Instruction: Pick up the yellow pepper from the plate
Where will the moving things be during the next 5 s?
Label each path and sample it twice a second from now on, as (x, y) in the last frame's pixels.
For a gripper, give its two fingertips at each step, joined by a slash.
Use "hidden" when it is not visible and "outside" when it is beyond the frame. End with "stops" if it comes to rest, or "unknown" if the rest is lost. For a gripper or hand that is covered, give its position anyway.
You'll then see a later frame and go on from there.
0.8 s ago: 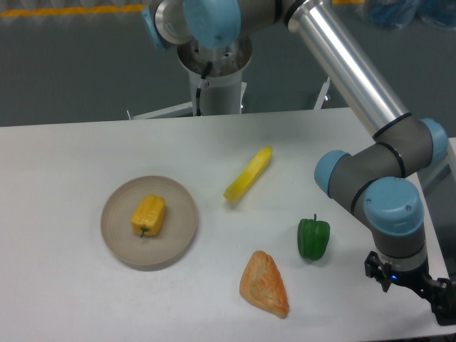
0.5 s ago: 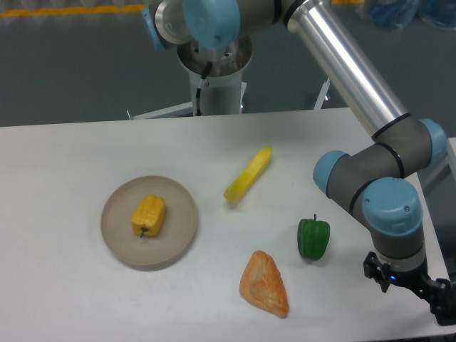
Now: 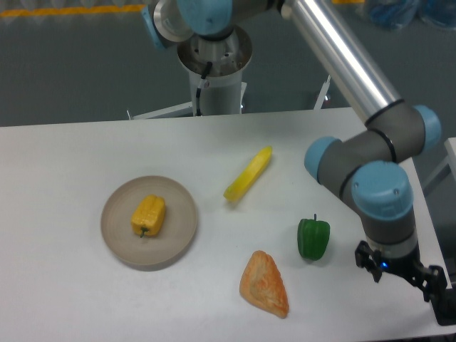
yellow bell pepper: (148, 215) (148, 215) (148, 215) (148, 215) (148, 215) (148, 215) (148, 215) (146, 216) (153, 217) (208, 215) (276, 209)
gripper: (431, 303)/(383, 283) (393, 251)/(346, 237) (294, 214)/(251, 208) (210, 201)/(171, 192) (175, 207)/(139, 196) (169, 213)/(134, 202) (165, 212)/(131, 200) (158, 212)/(140, 205) (155, 212)/(142, 208) (236, 209)/(222, 204) (296, 203)/(281, 199)

